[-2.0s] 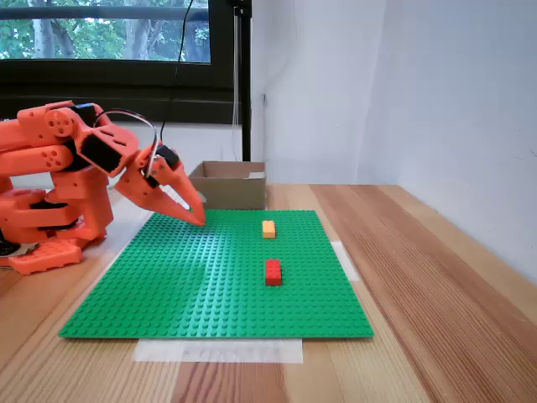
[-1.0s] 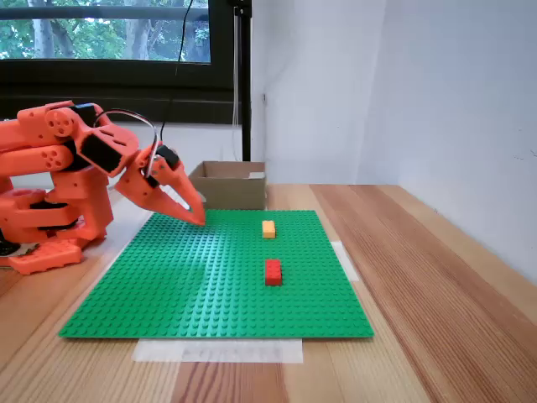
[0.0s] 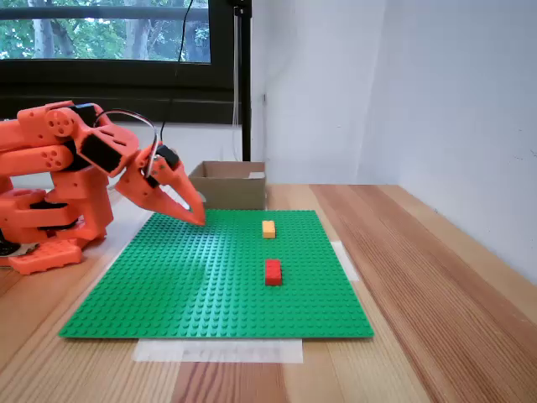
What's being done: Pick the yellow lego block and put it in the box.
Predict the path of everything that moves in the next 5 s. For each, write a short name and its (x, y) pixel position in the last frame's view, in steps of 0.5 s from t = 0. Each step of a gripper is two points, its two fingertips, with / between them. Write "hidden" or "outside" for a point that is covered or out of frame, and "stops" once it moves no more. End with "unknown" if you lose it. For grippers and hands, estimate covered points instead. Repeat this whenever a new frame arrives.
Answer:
gripper: (204, 226)/(204, 226) (204, 226)/(204, 226) (204, 226)/(204, 226) (204, 226)/(204, 226) (204, 226)/(205, 225) (204, 226)/(204, 226) (204, 219)/(204, 219) (206, 202)/(206, 202) (227, 184)/(229, 182) (240, 186)/(248, 183) (259, 198)/(267, 195)

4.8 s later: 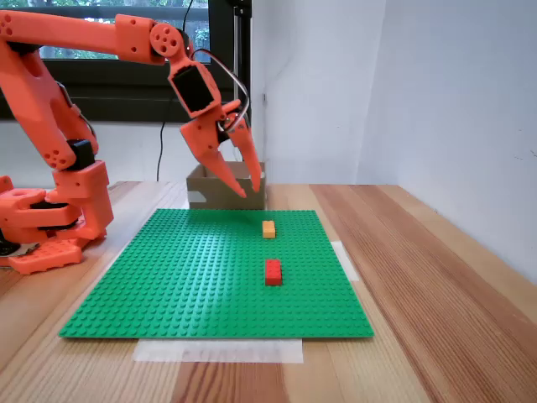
gripper: (250, 195)/(259, 192) (264, 203)/(273, 200) (267, 211)/(281, 208) (270, 221)/(286, 217) (267, 224)/(284, 221) (261, 228)/(277, 225) (254, 228)/(271, 226) (257, 224)/(276, 222) (260, 230)/(279, 228) (263, 234)/(281, 232) (264, 236)/(282, 234)

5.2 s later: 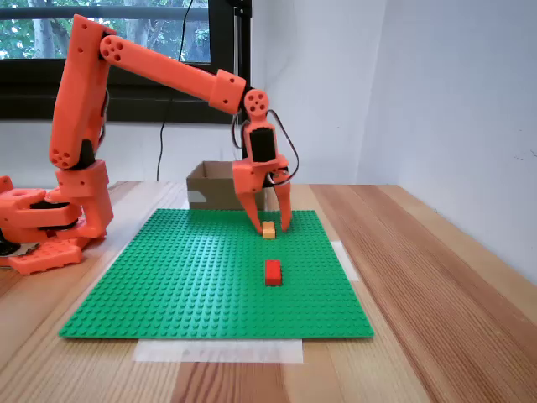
yellow lego block: (268, 230) (269, 229) (269, 229) (268, 229) (267, 224) (265, 212) (266, 193) (263, 176) (254, 162) (249, 160) (244, 159)
gripper: (265, 236)/(283, 234) (266, 238)/(283, 236) (265, 238)/(278, 236) (265, 238)/(275, 236) (260, 236)/(271, 235) (263, 219)/(274, 217) (265, 201)/(276, 199) (262, 182)/(272, 179) (255, 168)/(264, 164) (248, 165)/(257, 161) (242, 163)/(250, 159)

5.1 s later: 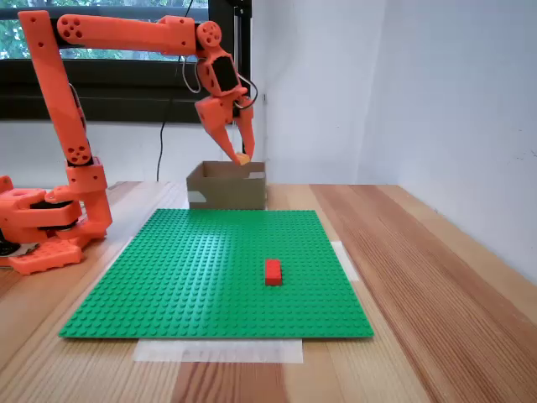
yellow lego block: (243, 159) (235, 161) (230, 166) (227, 171) (226, 176) (232, 179) hidden hidden hidden hidden hidden
gripper: (242, 163)/(250, 159) (234, 165)/(242, 161) (229, 170)/(237, 167) (225, 177)/(233, 174) (225, 183)/(232, 179) (235, 186)/(242, 183) (232, 194)/(240, 192) (222, 196)/(241, 193) (214, 183)/(242, 179) (203, 175)/(230, 171) (216, 163)/(243, 155)

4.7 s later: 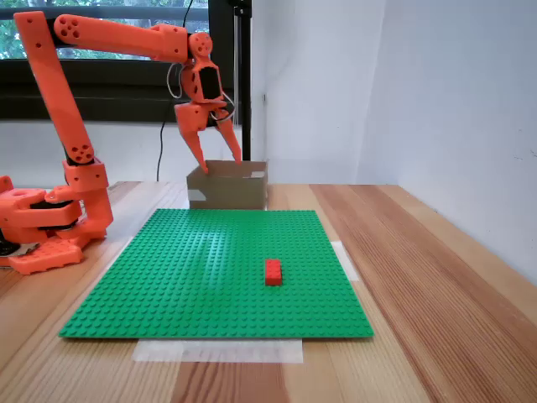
gripper: (211, 172)/(238, 166) (218, 158)/(246, 148) (218, 172)/(243, 159) (213, 188)/(231, 173) (209, 204)/(223, 190) (204, 216)/(213, 207) (201, 222)/(207, 217) (200, 221)/(200, 221) stops

